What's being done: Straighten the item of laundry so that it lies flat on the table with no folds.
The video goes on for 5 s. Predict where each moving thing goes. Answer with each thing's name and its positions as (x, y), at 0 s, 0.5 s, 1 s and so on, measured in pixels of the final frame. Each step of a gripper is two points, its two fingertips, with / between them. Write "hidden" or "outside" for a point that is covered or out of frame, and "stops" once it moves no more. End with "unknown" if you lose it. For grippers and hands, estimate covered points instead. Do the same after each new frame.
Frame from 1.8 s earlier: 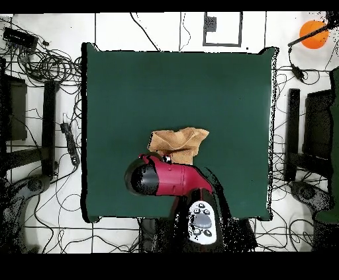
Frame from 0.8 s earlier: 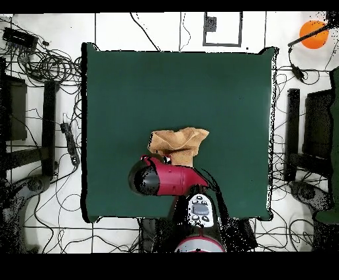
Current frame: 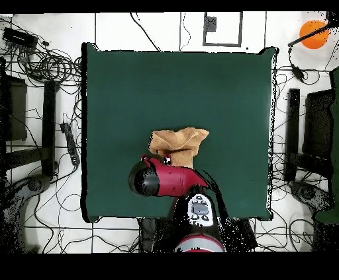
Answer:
gripper: (156, 156)/(167, 156) (157, 154)/(167, 154) (158, 158)/(168, 158) (158, 159)/(168, 159) (164, 159)/(164, 159) stops

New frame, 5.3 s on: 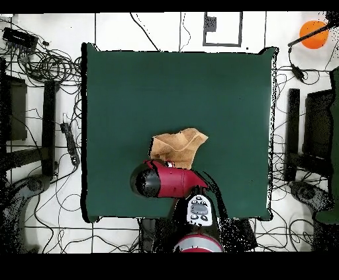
tan towel: (175, 154) (176, 155) (176, 156) (176, 157) (176, 158) (176, 158) (177, 156) (178, 154) (179, 151) (178, 148) (176, 146)
gripper: (163, 163)/(164, 163) (163, 163)/(164, 163) (163, 164)/(164, 164) (163, 167)/(163, 167) (163, 169)/(163, 169) (163, 168)/(163, 168) (164, 164)/(164, 164) (164, 161)/(164, 161) (165, 157)/(165, 157) (165, 150)/(165, 150) (163, 150)/(164, 150)

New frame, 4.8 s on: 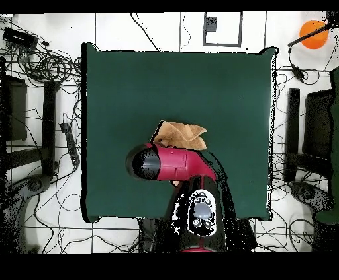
tan towel: (177, 146) (176, 146) (176, 146) (176, 145) (176, 145) (175, 145) (174, 144) (169, 146) stops
gripper: (165, 149)/(165, 149) (163, 151)/(163, 151) (165, 153)/(165, 153) (166, 152)/(166, 152) (166, 152)/(166, 152) (166, 151)/(166, 151) (166, 151)/(166, 151) (162, 152)/(162, 152) (158, 153)/(158, 153) (160, 153)/(160, 153) (162, 153)/(162, 153)

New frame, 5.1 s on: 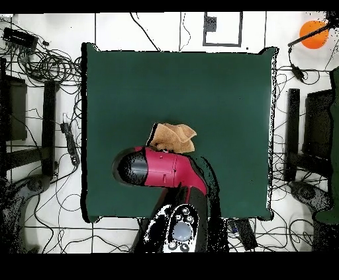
tan towel: (169, 146) (163, 144) (157, 141) stops
gripper: (162, 153)/(162, 153) (156, 152)/(167, 153) (156, 151)/(167, 152) (157, 151)/(168, 152) (168, 150)/(179, 151) (173, 148)/(185, 150) (174, 146)/(185, 148) (175, 146)/(186, 148) (182, 148)/(193, 150) (186, 151)/(197, 151) (181, 149)/(192, 148)

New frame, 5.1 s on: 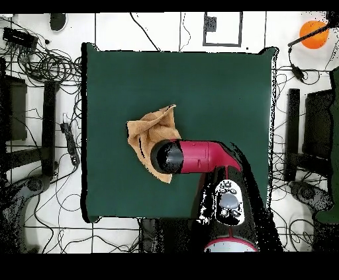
gripper: (181, 148)/(191, 148) (178, 145)/(188, 144) (179, 143)/(189, 141) (176, 141)/(187, 139) (175, 139)/(185, 137) (174, 138)/(185, 136) (174, 137)/(185, 135) (173, 139)/(184, 137) (173, 140)/(183, 138) (179, 141)/(179, 141) (178, 142)/(178, 142)

